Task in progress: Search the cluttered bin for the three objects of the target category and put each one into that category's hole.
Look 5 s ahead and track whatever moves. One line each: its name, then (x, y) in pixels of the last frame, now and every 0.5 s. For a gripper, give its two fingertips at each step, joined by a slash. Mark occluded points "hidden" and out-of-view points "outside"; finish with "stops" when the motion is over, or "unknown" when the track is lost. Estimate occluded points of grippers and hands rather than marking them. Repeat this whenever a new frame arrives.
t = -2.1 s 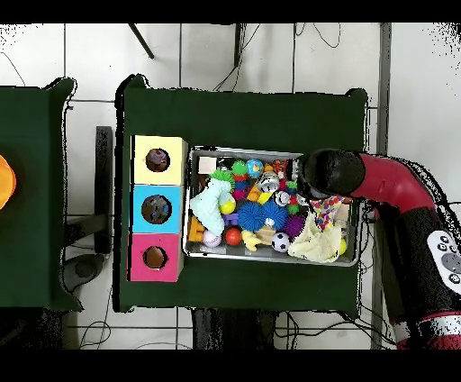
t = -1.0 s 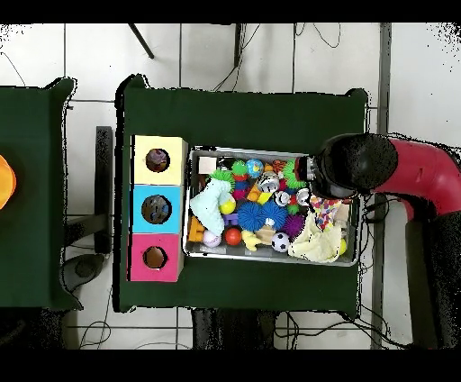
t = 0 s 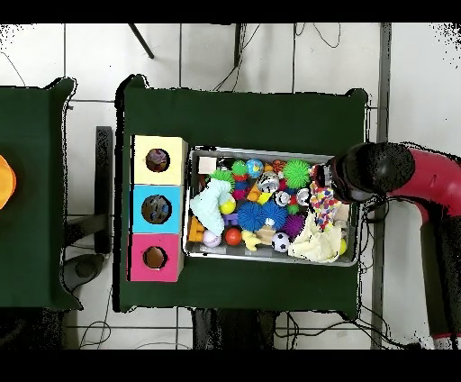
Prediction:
gripper: (319, 176)/(334, 174) (315, 179)/(329, 177) (310, 184)/(323, 182) (311, 179)/(324, 177) (319, 171)/(333, 169) (327, 167)/(341, 164) (323, 170)/(337, 167) (314, 175)/(327, 173) (310, 181)/(322, 178) (315, 179)/(327, 175) (322, 172)/(335, 168)

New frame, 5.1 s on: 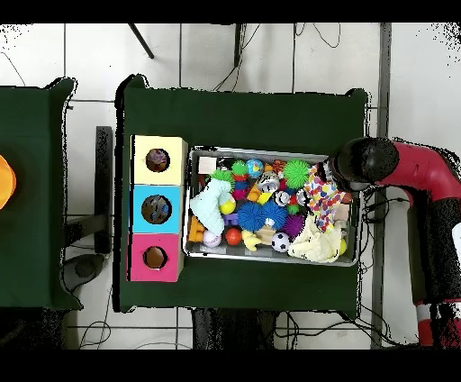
polka-dot cloth: (324, 197) (324, 197) (324, 197) (324, 197) (320, 197) (316, 197) (317, 198) (320, 198) (330, 197) (330, 198) (301, 213)
gripper: (322, 172)/(335, 168) (315, 175)/(328, 171) (313, 174)/(326, 170) (313, 173)/(325, 169) (316, 172)/(322, 170) (320, 171)/(320, 171) (320, 171)/(320, 171) (325, 169)/(325, 169) (340, 163)/(340, 163) (341, 162)/(341, 162) (307, 177)/(307, 177)

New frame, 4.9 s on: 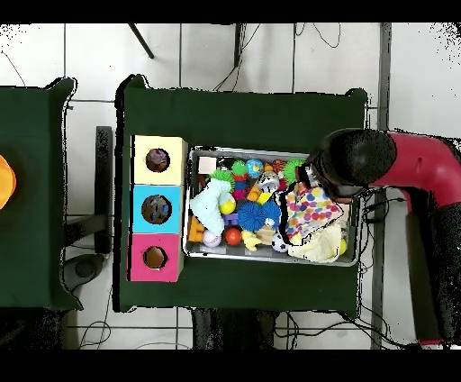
polka-dot cloth: (307, 210) (281, 222) (260, 236) (222, 252) (193, 271) (182, 266) (170, 261) (152, 262) (136, 258) (132, 242) (125, 219)
gripper: (314, 174)/(314, 174) (282, 186)/(282, 186) (261, 197)/(261, 197) (225, 205)/(225, 205) (200, 223)/(200, 223) (193, 220)/(193, 220) (183, 219)/(183, 219) (169, 225)/(169, 225) (160, 231)/(160, 231) (161, 217)/(161, 217) (160, 196)/(160, 196)

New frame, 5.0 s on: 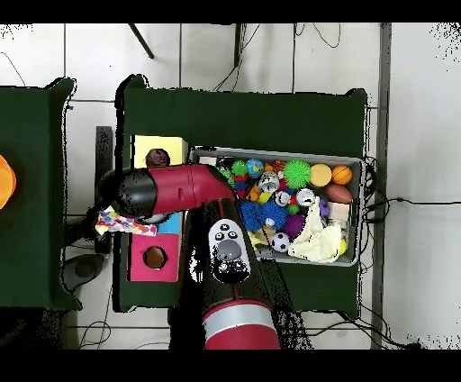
polka-dot cloth: (124, 216) (112, 206) (109, 196) (121, 187) (127, 180) (130, 170) (132, 166) stops
gripper: (159, 193)/(159, 193) (149, 184)/(149, 184) (149, 174)/(149, 174) (160, 164)/(160, 164) (163, 159)/(163, 159) (160, 153)/(160, 153) stops

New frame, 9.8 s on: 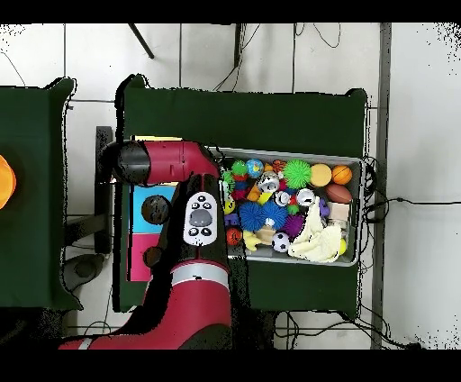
polka-dot cloth: (134, 167) (135, 169) (134, 175) (134, 176) (134, 177) (134, 180) (135, 189) (135, 193) stops
gripper: (159, 153)/(163, 152) (159, 153)/(163, 153) (157, 155)/(163, 154) (156, 156)/(164, 154) (156, 156)/(164, 154) (155, 157)/(164, 155) (149, 159)/(161, 158) (145, 162)/(160, 159) (145, 163)/(160, 161) stops

